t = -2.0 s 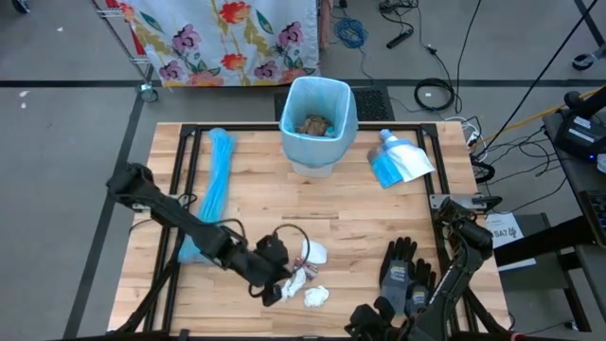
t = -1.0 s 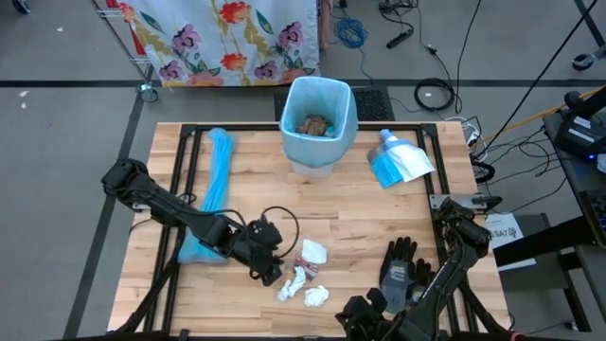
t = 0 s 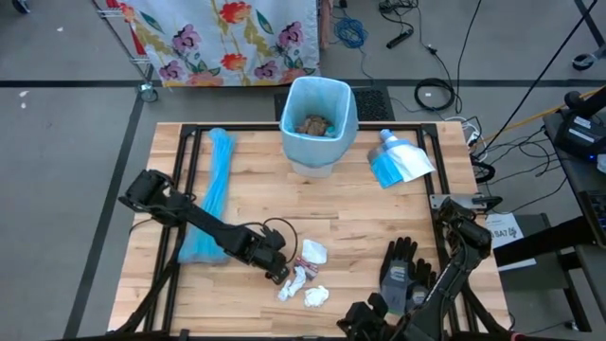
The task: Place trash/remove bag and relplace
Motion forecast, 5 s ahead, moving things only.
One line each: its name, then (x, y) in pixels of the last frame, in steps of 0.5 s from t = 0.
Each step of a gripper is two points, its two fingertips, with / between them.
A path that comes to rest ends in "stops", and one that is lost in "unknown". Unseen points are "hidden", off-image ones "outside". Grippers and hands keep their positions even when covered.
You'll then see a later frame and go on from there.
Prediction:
small pale crumpled scrap: hidden hidden (294, 218) (296, 158) (306, 116) (314, 100) hidden hidden hidden hidden hidden
robot's left gripper: (276, 257)/(281, 263) (291, 268)/(292, 270) (295, 216)/(296, 218) (293, 156)/(294, 157) (306, 115)/(307, 118) (309, 98)/(315, 106) (287, 134)/(295, 143) (283, 214)/(292, 225) (274, 260)/(281, 271) (272, 266)/(280, 275) (271, 269)/(279, 277)
robot's right gripper: (338, 323)/(338, 323) (351, 320)/(351, 320) (321, 283)/(321, 283) (293, 245)/(293, 245) (316, 232)/(316, 232) (330, 243)/(330, 243) (333, 251)/(333, 251) (334, 259)/(334, 259) (328, 263)/(328, 261) (317, 287)/(312, 272) (305, 285)/(300, 268)

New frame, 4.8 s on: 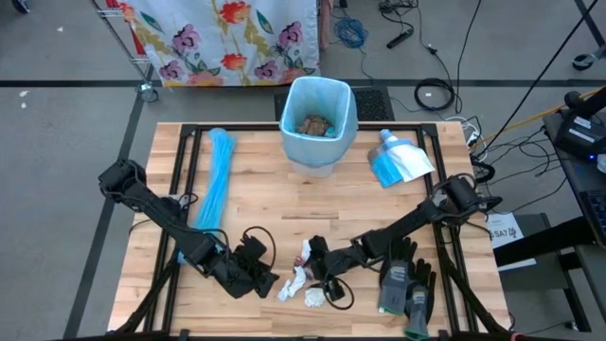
twisted white tissue: (293, 284) (290, 270) (296, 252) (290, 178) (313, 99) (315, 118) hidden (317, 131) stops
flat white tissue: (313, 251) (313, 243) (309, 235) (309, 235) (309, 235) (309, 235) (309, 235) (309, 235) (309, 235) (309, 190) (309, 145)
robot's left gripper: (271, 267)/(280, 276) (270, 268)/(279, 277) (268, 245)/(275, 254) (260, 203)/(262, 210) (245, 181)/(247, 187) (239, 179)/(241, 186) (237, 179)/(238, 186) (237, 180)/(238, 186) (237, 180)/(238, 186) (236, 180)/(238, 186) (241, 179)/(243, 185)
robot's right gripper: (309, 286)/(303, 268) (305, 267)/(304, 262) (304, 245)/(304, 245) (300, 176)/(300, 176) (317, 104)/(318, 104) (321, 104)/(331, 98) (308, 165)/(313, 154) (319, 220)/(326, 212) (314, 229)/(321, 222) (306, 220)/(306, 220) (296, 153)/(296, 153)

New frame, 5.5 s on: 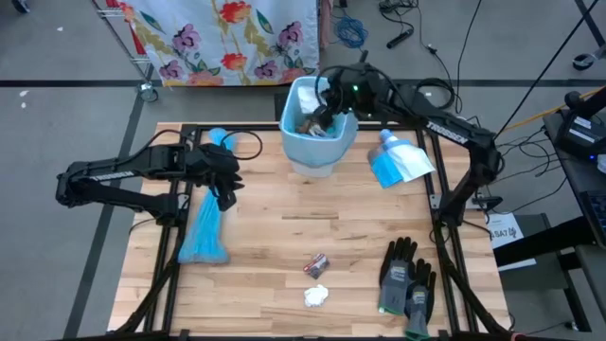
flat white tissue: (310, 99) (310, 113) (310, 127) (310, 135) stops
red and silver wrapper: (316, 265) (316, 265) (316, 265) (316, 265) (317, 265) (324, 264) (340, 262) stops
robot's left gripper: (241, 179)/(243, 185) (245, 183)/(248, 188) (280, 216)/(281, 222) (304, 238)/(306, 243) (302, 255)/(306, 258) (307, 268)/(312, 271) (329, 263)/(329, 263) (330, 233)/(330, 233) (310, 147)/(310, 147) (296, 83)/(299, 85) (287, 78)/(298, 83)
robot's right gripper: (321, 95)/(322, 94) (329, 103)/(336, 97) (379, 156)/(384, 148) (388, 203)/(393, 194) (385, 235)/(389, 227) (382, 239)/(386, 231) (380, 239)/(384, 231) (379, 236)/(383, 228) (366, 233)/(371, 227) (357, 213)/(362, 207) (344, 210)/(349, 203)

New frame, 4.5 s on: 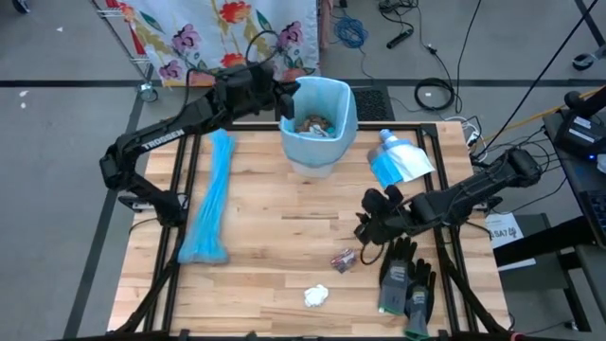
red and silver wrapper: (344, 260) (344, 260) (344, 260) (344, 260) (341, 261) (333, 249) (307, 193) (320, 86) hidden hidden (315, 124)
robot's left gripper: (296, 83)/(299, 85) (287, 78)/(298, 83) (266, 116)/(277, 128) (260, 182)/(270, 192) (256, 200)/(267, 208) (252, 197)/(263, 206) (243, 178)/(252, 187) (236, 154)/(244, 163) (241, 148)/(248, 158) (252, 165)/(257, 175) (277, 203)/(281, 213)
robot's right gripper: (357, 213)/(362, 207) (344, 210)/(349, 203) (355, 240)/(357, 233) (353, 262)/(351, 252) (347, 270)/(341, 253) (337, 257)/(337, 256) (305, 198)/(305, 198) (316, 94)/(316, 94) (308, 106)/(316, 98) (321, 143)/(328, 133) (342, 215)/(347, 204)

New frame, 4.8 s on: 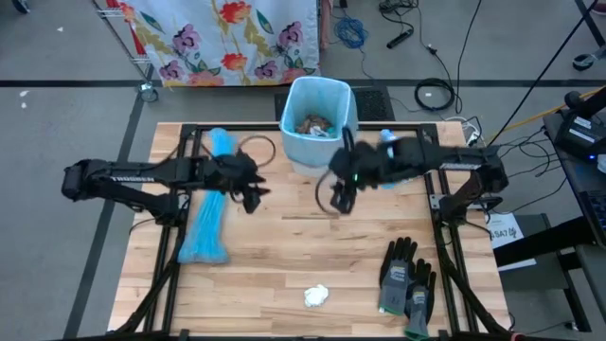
crumpled white paper ball: (316, 296) (316, 296) (316, 296) (317, 296) (317, 278) (312, 198) (305, 138) (305, 113) (321, 134) stops
robot's left gripper: (266, 181)/(270, 191) (292, 243)/(295, 254) (315, 266)/(319, 278) (315, 285)/(317, 297) (319, 273)/(319, 273) (317, 197)/(317, 197) (297, 113)/(297, 113) (293, 90)/(296, 96) (282, 107)/(286, 115) (256, 128)/(260, 134) (261, 142)/(264, 146)
robot's right gripper: (331, 187)/(336, 176) (350, 251)/(355, 241) (356, 278)/(362, 268) (359, 282)/(365, 272) (355, 274)/(361, 264) (348, 262)/(355, 253) (328, 231)/(335, 223) (322, 202)/(330, 196) (345, 196)/(355, 191) (355, 212)/(361, 211) (359, 186)/(359, 186)

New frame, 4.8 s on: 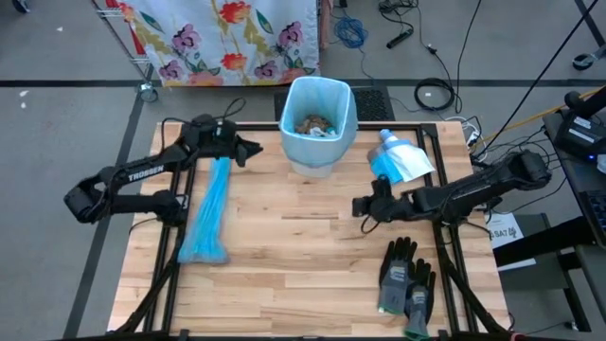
twisted white tissue: (317, 131) (318, 131) (318, 131) (318, 132) (313, 156) (309, 175) (309, 183) stops
flat white tissue: (310, 135) (310, 135) (310, 135) (310, 135) (302, 162) (299, 183) (298, 190) stops
crumpled white paper ball: (321, 134) (322, 135) (322, 135) (323, 135) (321, 162) (320, 180) (319, 189) stops
white trash bin: (316, 127) (316, 127) (316, 127) (316, 127) (308, 148) (302, 169) (302, 177) stops
blue bin liner bag: (318, 121) (318, 122) (318, 122) (318, 122) (309, 146) (302, 168) (303, 175) stops
robot's left gripper: (260, 145)/(263, 149) (257, 138)/(262, 140) (278, 131)/(278, 131) (291, 123)/(291, 123) (290, 148)/(290, 148) (268, 178)/(268, 178) (262, 194)/(262, 194) (257, 196)/(257, 196) stops
robot's right gripper: (353, 202)/(353, 202) (362, 159)/(362, 159) (360, 138)/(360, 138) (349, 131)/(349, 131) (331, 161)/(331, 161) (331, 190)/(331, 190) (337, 211)/(337, 211) (352, 212)/(352, 212) (356, 202)/(359, 199) (347, 200)/(351, 197) (349, 195)/(349, 195)

